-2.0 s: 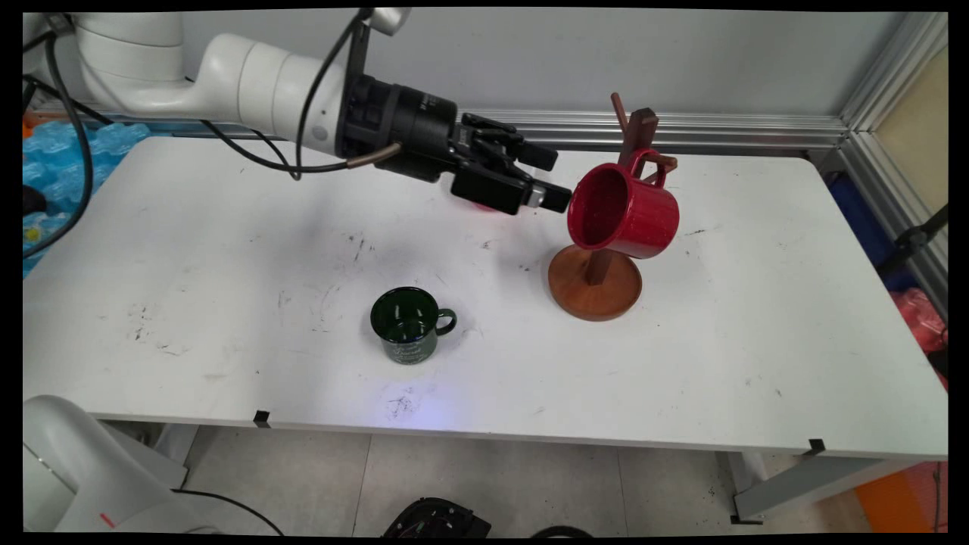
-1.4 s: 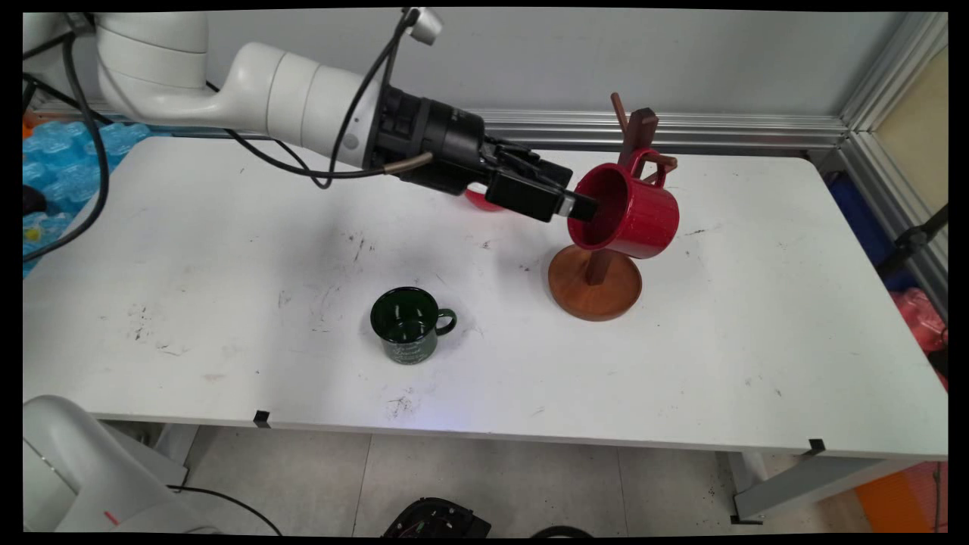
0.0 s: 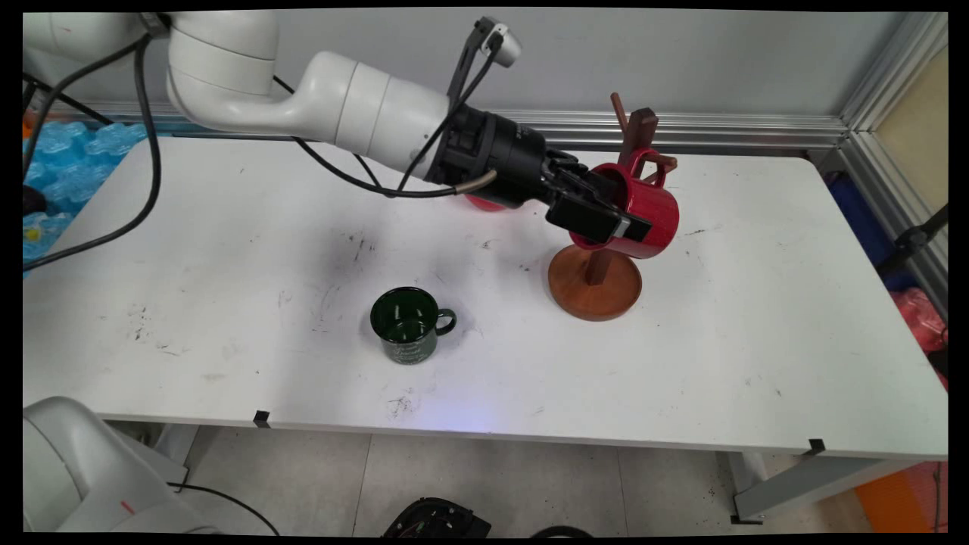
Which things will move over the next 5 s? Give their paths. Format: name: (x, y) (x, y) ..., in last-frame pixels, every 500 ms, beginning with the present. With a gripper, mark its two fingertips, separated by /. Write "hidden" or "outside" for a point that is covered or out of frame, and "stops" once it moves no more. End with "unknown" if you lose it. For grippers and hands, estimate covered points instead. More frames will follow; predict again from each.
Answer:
red mug: (624, 207) (624, 207) (624, 207) (637, 207) (647, 206) (647, 203) (645, 199) (636, 192) (636, 192) (638, 192) (631, 191)
black robot gripper: (648, 232)/(618, 191) (649, 234)/(616, 191) (648, 231)/(624, 204) (645, 225)/(632, 213) (643, 222)/(635, 213) (642, 216)/(635, 207) (639, 207)/(631, 199) (628, 197)/(620, 189) (626, 190)/(620, 182) (628, 186)/(622, 178) (620, 183)/(615, 176)

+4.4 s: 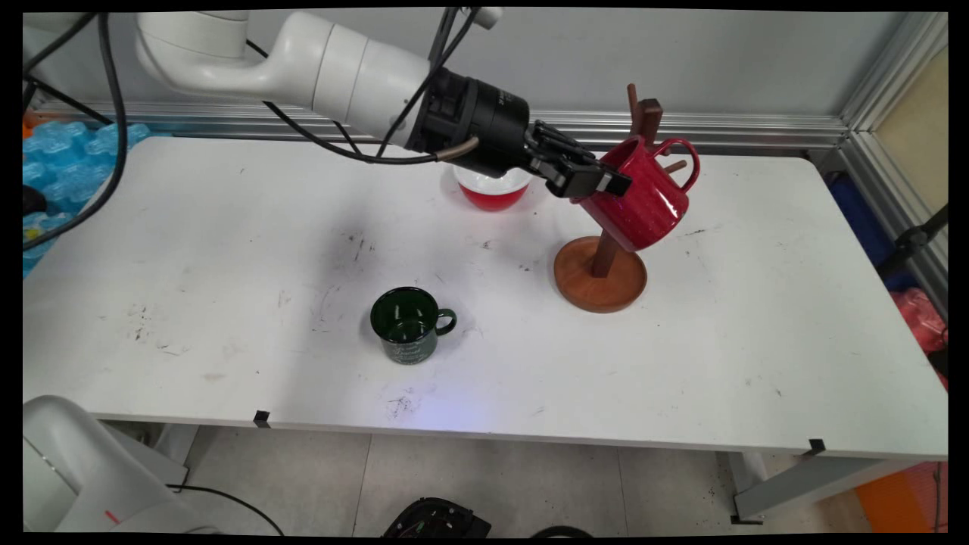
red mug: (639, 192) (635, 191) (615, 192) (582, 193) (550, 195) (522, 197) (499, 205) (482, 209) (462, 217) (446, 218) (435, 221)
black robot gripper: (628, 186)/(622, 179) (624, 183)/(618, 176) (606, 183)/(601, 176) (572, 185)/(567, 178) (537, 188)/(533, 180) (508, 191)/(504, 184) (484, 202)/(481, 193) (465, 208)/(462, 201) (444, 218)/(442, 210) (429, 222)/(428, 214) (419, 225)/(417, 216)

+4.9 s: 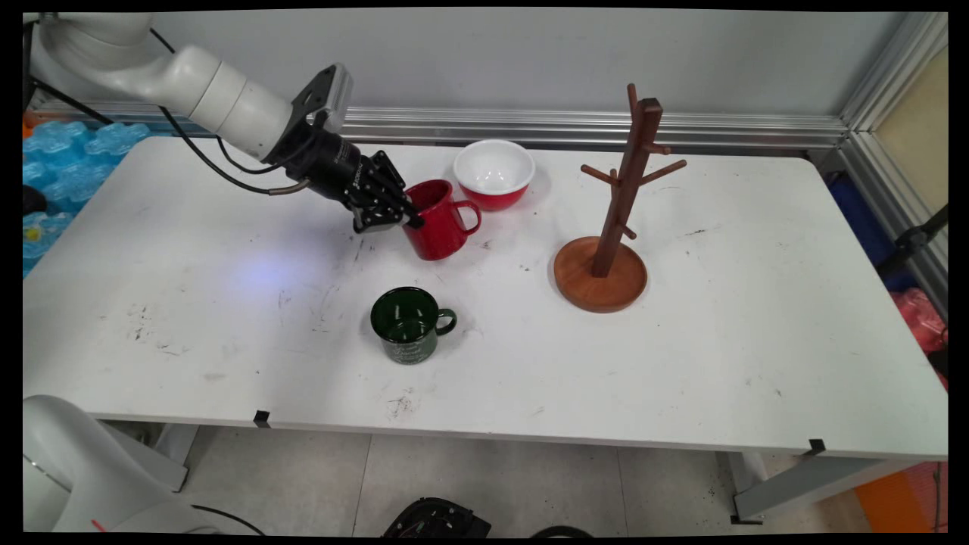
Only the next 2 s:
red mug: (438, 220) (429, 224) (421, 227) stops
black robot gripper: (421, 224)/(419, 215) (414, 228)/(412, 219) (406, 232)/(404, 224) (402, 237)/(400, 228) (407, 241)/(404, 231)

